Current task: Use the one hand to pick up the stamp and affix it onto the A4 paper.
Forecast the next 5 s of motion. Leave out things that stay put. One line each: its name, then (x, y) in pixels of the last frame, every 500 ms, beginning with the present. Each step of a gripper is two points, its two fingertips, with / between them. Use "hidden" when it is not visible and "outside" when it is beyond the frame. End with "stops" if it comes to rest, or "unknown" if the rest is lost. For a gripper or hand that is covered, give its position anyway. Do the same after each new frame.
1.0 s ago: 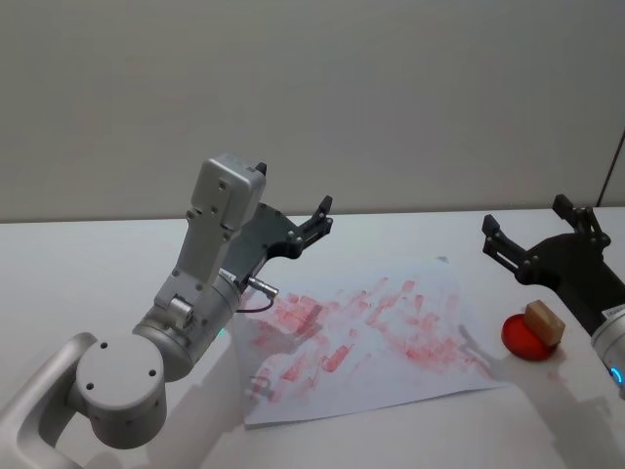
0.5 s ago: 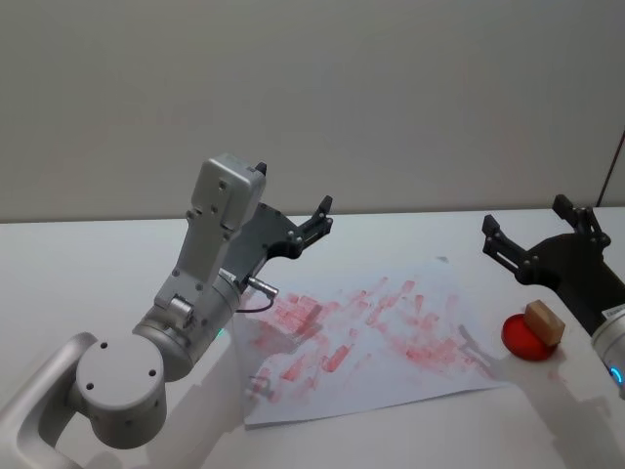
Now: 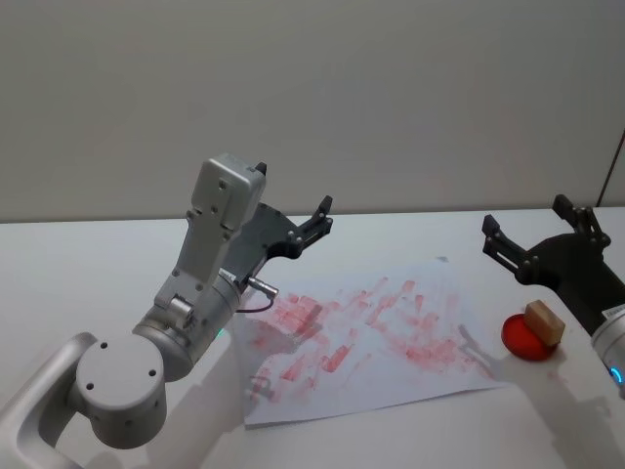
wooden block stamp: (544, 323) (544, 323) (544, 323) (544, 323) (544, 323) (544, 323) (544, 323) (542, 323) (528, 293) (486, 292) (448, 300)
robot's right gripper: (488, 224)/(553, 204) (511, 242)/(578, 224) (568, 300)/outside (561, 318)/(623, 302) (533, 327)/(592, 310) (519, 326)/(570, 309) (526, 321)/(552, 312) (532, 320)/(545, 315) (519, 292)/(532, 287) (475, 268)/(486, 260) (440, 302)/(450, 294)

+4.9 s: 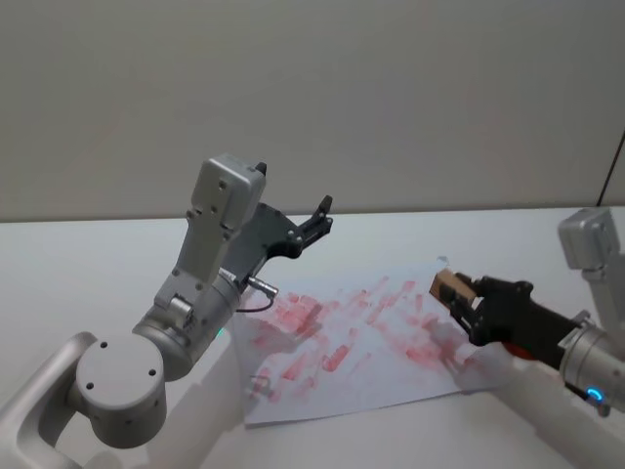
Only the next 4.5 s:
wooden block stamp: (452, 291) (434, 337) (433, 319) (432, 300) (457, 282) (523, 286) (552, 302) (551, 311) (546, 319) (542, 324)
ink-stained A4 paper: (358, 341) (358, 341) (353, 340) (347, 338) stops
robot's right gripper: (445, 291)/(455, 284) (425, 337)/(434, 329) (415, 343)/(424, 335) (407, 324)/(417, 316) (445, 279)/(456, 271) (521, 285)/(534, 279) (547, 301)/(560, 296) (538, 313)/(551, 308) (532, 318)/(546, 312) (515, 325)/(556, 308)

